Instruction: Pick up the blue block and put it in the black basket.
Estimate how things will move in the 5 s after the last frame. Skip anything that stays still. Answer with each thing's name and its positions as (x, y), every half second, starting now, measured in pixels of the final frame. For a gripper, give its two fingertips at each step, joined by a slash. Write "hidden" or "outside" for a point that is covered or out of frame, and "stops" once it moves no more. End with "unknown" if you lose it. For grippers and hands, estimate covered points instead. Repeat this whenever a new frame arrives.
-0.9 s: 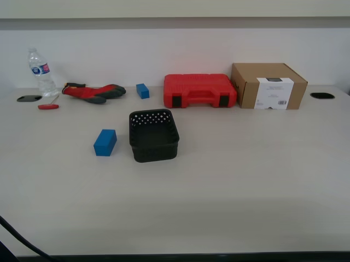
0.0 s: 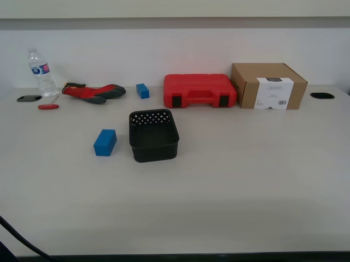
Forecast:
blue block: (105, 142) (105, 142) (105, 142) (105, 142) (105, 142) (105, 142) (111, 139) (112, 103) (140, 121) (158, 126) (155, 136)
robot's left gripper: outside outside (84, 103)/(84, 103) (103, 136)/(104, 136) (85, 122)/(109, 125) (95, 150)/(112, 153) (108, 147)/(118, 148) (103, 113)/(113, 116) (144, 128)/(153, 132) (151, 131)/(161, 135) (159, 128)/(159, 128)

